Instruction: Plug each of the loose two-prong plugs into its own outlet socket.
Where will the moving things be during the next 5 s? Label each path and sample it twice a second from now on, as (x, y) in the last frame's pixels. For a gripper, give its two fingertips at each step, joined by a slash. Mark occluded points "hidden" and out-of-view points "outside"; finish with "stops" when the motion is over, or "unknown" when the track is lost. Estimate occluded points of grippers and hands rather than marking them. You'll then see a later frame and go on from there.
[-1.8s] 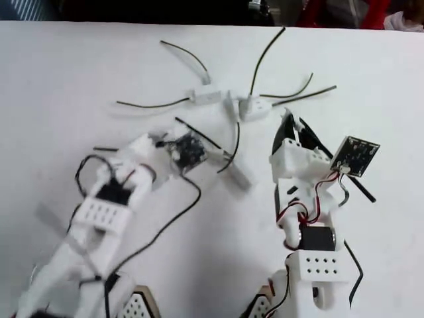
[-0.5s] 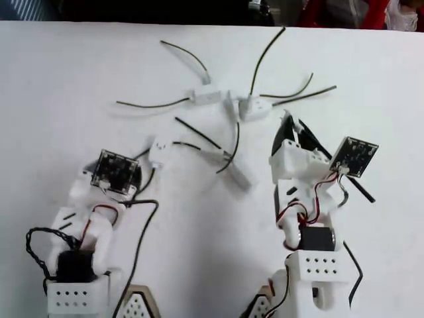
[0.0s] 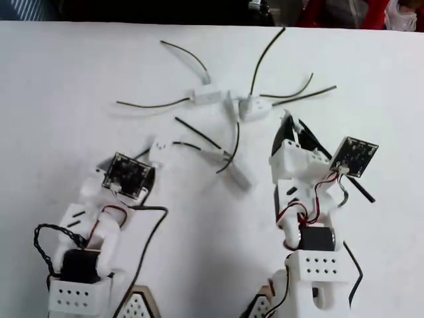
white outlet socket with black cord: (161, 151) (161, 151) (161, 151) (161, 151) (166, 150) (170, 152) (171, 166) (174, 181) (174, 191) stops
white two-prong plug with black cord: (291, 118) (291, 118) (291, 118) (285, 120) stops
left gripper: (111, 158)/(154, 168) (106, 158)/(153, 166) (123, 147)/(158, 158) (137, 142)/(164, 153) (152, 145)/(174, 153) (159, 148)/(178, 158) (162, 160)/(178, 174) (167, 174)/(181, 192) (159, 168)/(173, 184) (156, 169)/(169, 184) (161, 176)/(173, 193)
right gripper: (289, 115)/(297, 120) (289, 115)/(297, 120) (289, 115)/(297, 120) (283, 116)/(292, 122) stops

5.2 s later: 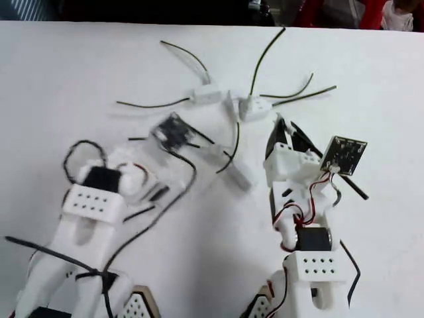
white outlet socket with black cord: (174, 194) (175, 195) (182, 206) (181, 203) (181, 197) (181, 195) (181, 195) (181, 195) (181, 195) (181, 195) (185, 190)
white two-prong plug with black cord: (282, 121) (282, 121) (282, 121) (281, 121) (276, 122) (234, 147) (206, 170) hidden hidden hidden hidden
left gripper: (159, 172)/(170, 188) (165, 182)/(176, 197) (174, 195)/(185, 214) (173, 193)/(185, 213) (171, 187)/(185, 209) (128, 174)/(155, 184) (103, 176)/(132, 179) (97, 174)/(126, 174) stops
right gripper: (280, 117)/(289, 123) (280, 117)/(289, 123) (280, 117)/(289, 123) (278, 118)/(287, 123) (274, 118)/(283, 123) (231, 147)/(241, 147) (198, 170)/(209, 166) (186, 178)/(197, 173) (185, 183)/(196, 178) (186, 188)/(196, 182) (190, 184)/(200, 178)

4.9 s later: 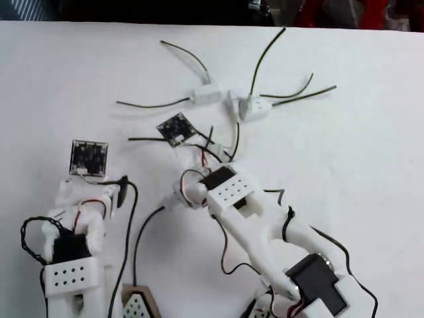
white outlet socket with black cord: (181, 195) (203, 168) (240, 130) (264, 118) (266, 124) stops
right gripper: (185, 189)/(195, 183) (210, 164)/(220, 158) (249, 129)/(260, 128) (273, 116)/(286, 117) (234, 137)/(252, 132) (204, 143)/(223, 134) (197, 148)/(216, 140) (197, 146)/(211, 139) (176, 166)/(189, 157) (174, 165)/(187, 156) (173, 165)/(185, 156)

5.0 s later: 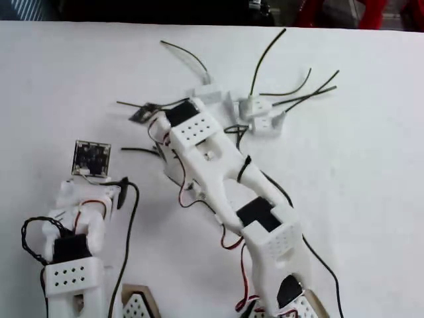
white two-prong plug with black cord: hidden hidden hidden hidden hidden hidden hidden hidden (185, 166) (185, 170) (178, 180)
left gripper: (99, 177)/(127, 177) (99, 177)/(127, 177) (99, 177)/(127, 177) (99, 177)/(127, 177) (99, 177)/(127, 177) (99, 177)/(127, 177) (99, 177)/(127, 177) (99, 177)/(127, 177) (101, 177)/(129, 177) (114, 158)/(145, 164) (137, 151)/(170, 158)
right gripper: (173, 165)/(185, 156) (171, 167)/(184, 158) (171, 168)/(183, 159) (173, 165)/(183, 157) (174, 164)/(183, 157) (174, 163)/(183, 156) (174, 163)/(183, 156) (174, 156)/(184, 149) (180, 169)/(191, 163) (181, 175)/(193, 169) (173, 185)/(185, 179)

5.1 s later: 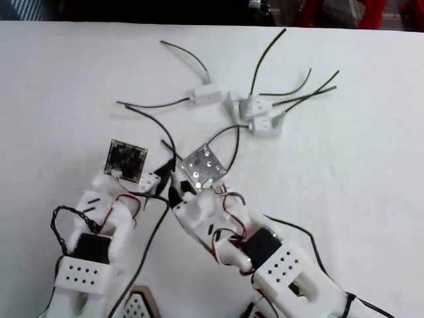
white outlet socket with black cord: hidden hidden hidden hidden (215, 197) hidden hidden hidden (166, 190) (156, 190) (159, 188)
white two-prong plug with black cord: (176, 182) (178, 190) (205, 172) (249, 138) (292, 104) (301, 103) (309, 101) (315, 101) (315, 101) (308, 100) (308, 100)
left gripper: (142, 150)/(175, 158) (147, 149)/(180, 164) (163, 157)/(189, 180) (186, 171)/(202, 202) (209, 185)/(215, 224) (208, 188)/(212, 220) (207, 191)/(209, 217) (194, 189)/(198, 210) (161, 180)/(173, 198) (151, 179)/(167, 195) (151, 180)/(171, 203)
right gripper: (172, 187)/(184, 181) (171, 193)/(184, 185) (198, 174)/(210, 168) (242, 139)/(254, 138) (286, 103)/(297, 108) (295, 102)/(306, 107) (305, 101)/(315, 107) (310, 101)/(320, 107) (310, 101)/(320, 107) (303, 100)/(313, 106) (303, 100)/(313, 106)

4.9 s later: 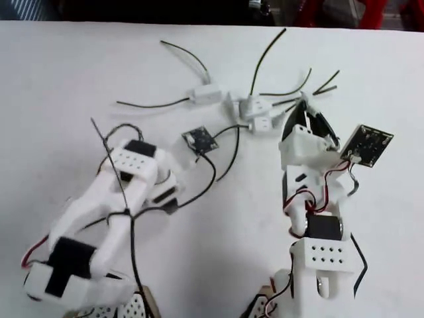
white outlet socket with black cord: (160, 193) (153, 166) (154, 163) (154, 162) (154, 162) (154, 162) (154, 162) (154, 162) (154, 162) (154, 162) (171, 149)
white two-prong plug with black cord: (308, 100) (307, 100) (298, 103) (268, 111) (266, 111) (228, 133) (183, 141) hidden hidden hidden hidden
left gripper: (155, 185)/(173, 210) (136, 160)/(161, 177) (118, 136)/(143, 152) (105, 126)/(134, 140) (86, 127)/(121, 129) (94, 141)/(125, 139) (89, 153)/(117, 148) (84, 158)/(111, 152) stops
right gripper: (303, 100)/(313, 106) (302, 100)/(313, 106) (293, 101)/(304, 107) (263, 112)/(274, 115) (261, 113)/(272, 115) (222, 135)/(234, 133) (178, 144)/(189, 139) (159, 149)/(169, 143) (158, 156)/(168, 150) (158, 159)/(168, 152) (175, 145)/(185, 140)

